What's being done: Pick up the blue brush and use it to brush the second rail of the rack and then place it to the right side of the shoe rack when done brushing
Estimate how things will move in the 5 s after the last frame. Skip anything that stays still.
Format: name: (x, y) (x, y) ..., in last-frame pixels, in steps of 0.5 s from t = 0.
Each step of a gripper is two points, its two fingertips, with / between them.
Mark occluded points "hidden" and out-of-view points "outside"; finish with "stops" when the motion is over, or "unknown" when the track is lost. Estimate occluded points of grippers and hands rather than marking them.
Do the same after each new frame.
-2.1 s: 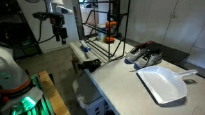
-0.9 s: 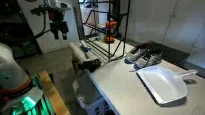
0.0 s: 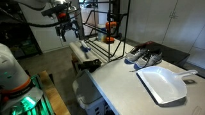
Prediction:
blue and white brush: (85, 47) (85, 47) (85, 47) (85, 47) (85, 47) (85, 47) (85, 47) (85, 47) (85, 47) (84, 46) (81, 44)
gripper: (77, 38)/(66, 42) (80, 37)/(69, 41) (86, 39)/(75, 43) (87, 43)/(78, 47) (87, 43)/(78, 46) (88, 43)/(79, 47) (90, 45)/(81, 48) (91, 48)/(83, 50) (89, 49)/(85, 51) (88, 49)/(86, 50) (86, 46)/(83, 48)

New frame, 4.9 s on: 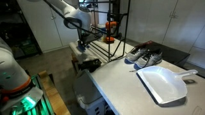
blue and white brush: (82, 45) (79, 42) (78, 33) (78, 24) (80, 23) (82, 24) (88, 25) (94, 27) (100, 28) (103, 29) (96, 28)
gripper: (86, 47)/(84, 48) (83, 46)/(80, 47) (76, 44)/(73, 45) (78, 31)/(74, 32) (81, 27)/(77, 27) (82, 29)/(79, 30) (85, 32)/(82, 32) (89, 34)/(86, 33) (93, 36)/(90, 35) (95, 38)/(92, 36) (89, 38)/(87, 37)

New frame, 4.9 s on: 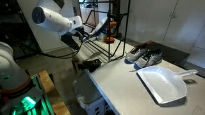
blue and white brush: (98, 29) (91, 26) (93, 27) (95, 29) (97, 30) (98, 31) (94, 31) (82, 29) (76, 36) (81, 49) (89, 57)
gripper: (91, 38)/(88, 36) (85, 36)/(82, 36) (82, 34)/(79, 34) (84, 35)/(81, 35) (90, 39)/(88, 38) (94, 42)/(91, 40) (89, 43)/(86, 42) (79, 40)/(75, 39) (73, 45)/(69, 44) (74, 55)/(69, 54) (81, 66)/(78, 64)

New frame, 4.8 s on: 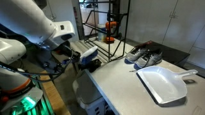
blue and white brush: (85, 57) (96, 58) (108, 59) (111, 65) (116, 65) (119, 65) (120, 65) (117, 63) (116, 64) stops
gripper: (79, 61)/(75, 60) (89, 69)/(85, 66) (99, 62)/(96, 60) (102, 67)/(100, 64) (108, 66)/(105, 64) (111, 66)/(108, 64) (112, 66)/(109, 64) (114, 67)/(107, 61) (108, 62)/(99, 57) (96, 58)/(86, 53) (86, 44)/(77, 40)

